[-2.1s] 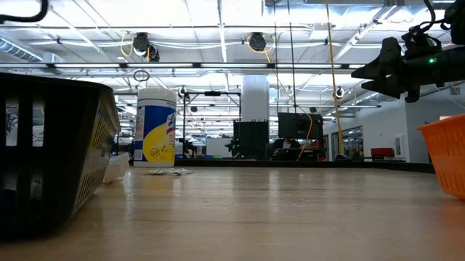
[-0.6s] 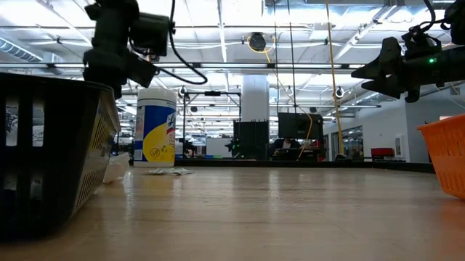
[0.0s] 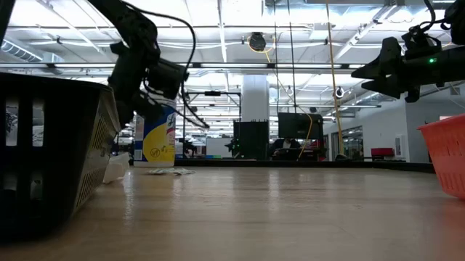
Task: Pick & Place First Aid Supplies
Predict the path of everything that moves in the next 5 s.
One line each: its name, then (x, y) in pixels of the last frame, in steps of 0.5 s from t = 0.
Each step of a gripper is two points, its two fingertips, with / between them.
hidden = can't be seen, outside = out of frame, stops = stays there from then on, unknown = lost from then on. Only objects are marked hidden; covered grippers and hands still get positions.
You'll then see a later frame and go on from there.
robot's left gripper: (100, 152)/(95, 153) (102, 171)/(95, 173) (102, 173)/(102, 173) (103, 151)/(103, 151) (91, 118)/(91, 118) (15, 96)/(15, 96) outside outside outside outside (88, 117)/(120, 111)

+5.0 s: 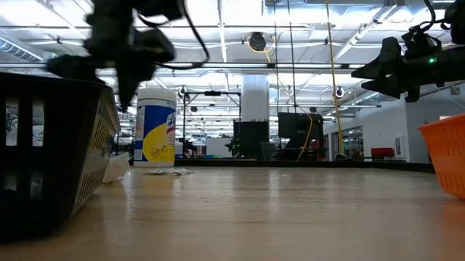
flat white sachet: (177, 171) (177, 171) (177, 171) (178, 170) (180, 167) (175, 147) (164, 121) hidden hidden hidden hidden
robot's left gripper: (88, 117)/(120, 111) (171, 129)/(196, 125) (170, 162)/(195, 163) (180, 170)/(201, 170) (191, 173)/(192, 173) (186, 148)/(186, 148) (166, 118)/(166, 118) (48, 96)/(48, 96) outside outside outside

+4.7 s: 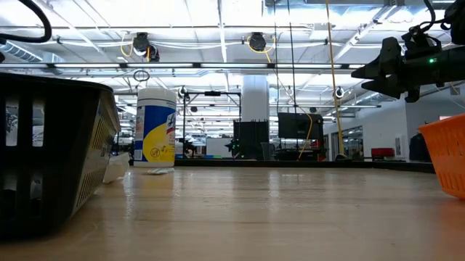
small printed packet: (159, 171) (159, 171) (159, 171) (159, 171) (159, 171) (159, 171) (159, 171) (158, 169) (140, 128) hidden hidden
robot's left gripper: outside outside outside (72, 119)/(106, 116) (134, 125)/(163, 122) (137, 157)/(167, 160) (148, 168)/(163, 170) (158, 170)/(158, 170) (138, 124)/(139, 124) (74, 104)/(74, 104) outside

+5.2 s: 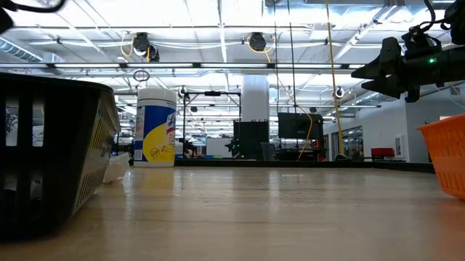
robot's left gripper: outside outside outside outside (22, 119)/(60, 113) (58, 154)/(91, 152) (67, 176)/(95, 179) (70, 183)/(78, 184) (79, 158)/(79, 158) (65, 117)/(66, 117) outside

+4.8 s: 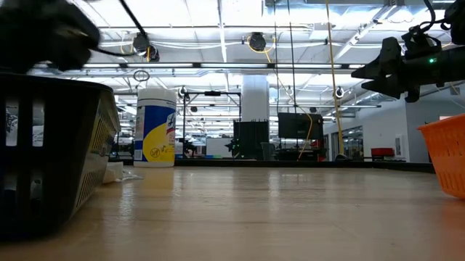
robot's left gripper: outside outside outside outside outside outside/(1, 90) (102, 119)/(118, 108) (111, 157)/(127, 157) (131, 173)/(144, 173) (118, 166)/(129, 168) (95, 162)/(115, 166)

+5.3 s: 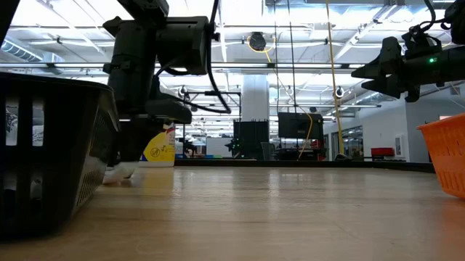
robot's left gripper: (103, 172)/(121, 175) (127, 174)/(128, 174) (114, 137)/(114, 137) (70, 111)/(70, 111) outside outside outside outside outside/(49, 102) (95, 120)/(142, 127) (69, 159)/(114, 174)

